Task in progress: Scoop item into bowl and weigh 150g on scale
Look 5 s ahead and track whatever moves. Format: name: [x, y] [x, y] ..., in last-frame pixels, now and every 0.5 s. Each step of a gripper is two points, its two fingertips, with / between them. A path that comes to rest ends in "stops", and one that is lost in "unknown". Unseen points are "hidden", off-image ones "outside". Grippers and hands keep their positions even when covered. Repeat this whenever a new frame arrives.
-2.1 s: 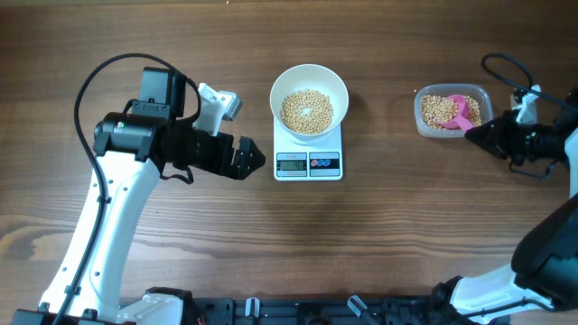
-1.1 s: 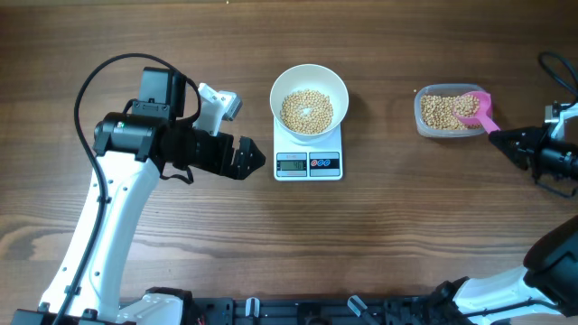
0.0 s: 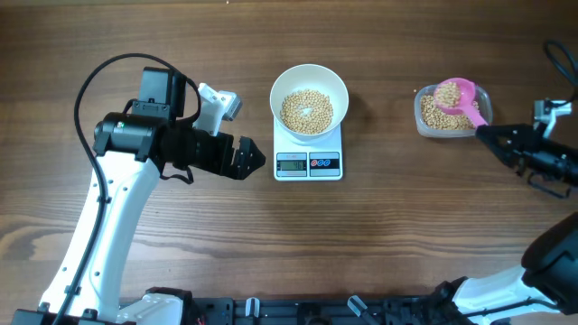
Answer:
pink scoop: [459, 99] [396, 94] [356, 83] [331, 82] [325, 76] [323, 79] [321, 81] [321, 83] [322, 80] [322, 77] [317, 74]
robot's right gripper: [476, 130]/[476, 130] [416, 124]/[416, 125] [385, 111]/[385, 111] [357, 106]/[358, 106] [347, 101]/[347, 101] [344, 103]/[345, 103] [340, 106]/[340, 106] [338, 110]/[338, 110] [341, 109]/[341, 109] [345, 103]/[345, 103] [338, 101]/[338, 100]

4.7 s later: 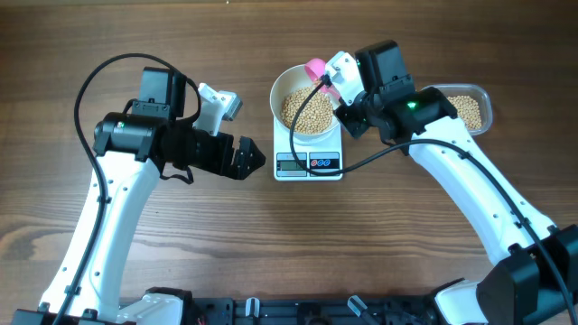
pink scoop: [321, 76] [315, 72] [419, 54] [442, 74] [466, 94] hidden hidden hidden [454, 112] [450, 111] [448, 112]
robot's right gripper: [344, 102]/[345, 102] [341, 99]/[341, 99] [438, 90]/[439, 90] [496, 115]/[497, 115] [481, 121]/[482, 121] [484, 124]/[485, 124] [477, 130]/[478, 130] [463, 141]/[463, 140] [449, 139]/[450, 139] stops

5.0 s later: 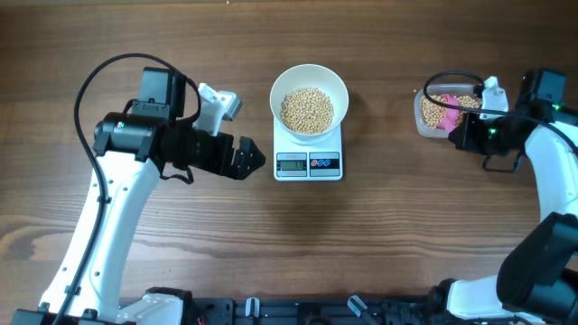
pink scoop: [448, 112] [447, 113] [448, 114] [457, 110] [464, 106] [467, 103] [464, 97] [452, 90] [410, 88] [368, 85] [357, 73]
robot's right gripper: [451, 137]/[451, 137] [443, 141]/[443, 141] [448, 141]/[448, 141] [460, 138]/[460, 139] [472, 143]/[472, 143] [473, 136]/[473, 137] [469, 134]/[469, 134] [467, 130]/[467, 131] [421, 125]/[421, 125] [385, 127]/[385, 127] [384, 97]/[384, 98]

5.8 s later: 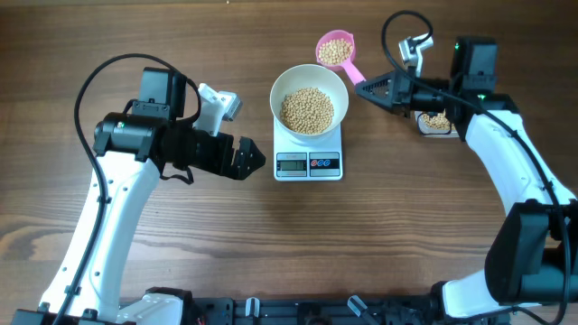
pink scoop: [340, 54] [332, 74] [326, 81] [327, 81] [327, 79] [324, 75] [321, 71] [378, 71] [442, 76] [468, 93] [481, 102]
robot's right gripper: [356, 89]/[357, 90] [347, 107]/[347, 107] [345, 118]/[346, 117] [343, 120]/[343, 120] [349, 116]/[349, 115] [343, 111]/[344, 111] [345, 109]/[345, 109] [366, 91]/[366, 91] [456, 112]/[456, 112] [481, 130]/[481, 130] [481, 139]/[481, 139]

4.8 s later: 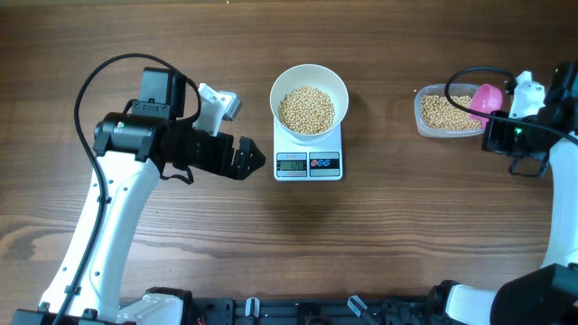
pink scoop: [484, 103] [477, 102] [472, 101] [470, 101] [459, 101] [453, 103] [448, 104] [444, 106] [443, 108] [451, 109] [463, 111]
robot's right gripper: [486, 138]/[486, 138] [471, 137]/[471, 137] [478, 131]/[479, 131] [475, 133]/[476, 133] [465, 136]/[466, 136] [459, 137]/[459, 137] [446, 143]/[446, 143] [437, 142]/[438, 142] [442, 138]/[442, 138] [453, 138]/[453, 138] [467, 140]/[467, 140]

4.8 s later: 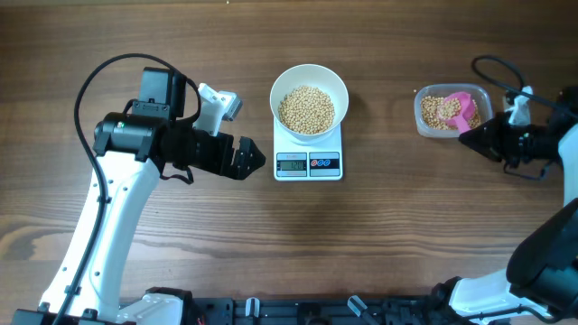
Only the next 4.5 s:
pink scoop: [457, 110] [468, 112] [465, 105] [446, 99] [400, 99] [354, 98] [325, 88] [323, 77] stops
robot's right gripper: [461, 138]/[461, 139] [473, 142]/[473, 142] [469, 135]/[469, 135] [462, 133]/[462, 134] [411, 134]/[411, 134] [367, 124]/[367, 124] [342, 121]/[343, 121] [343, 109]/[344, 109] [339, 115]/[339, 115] [346, 112]/[346, 112]

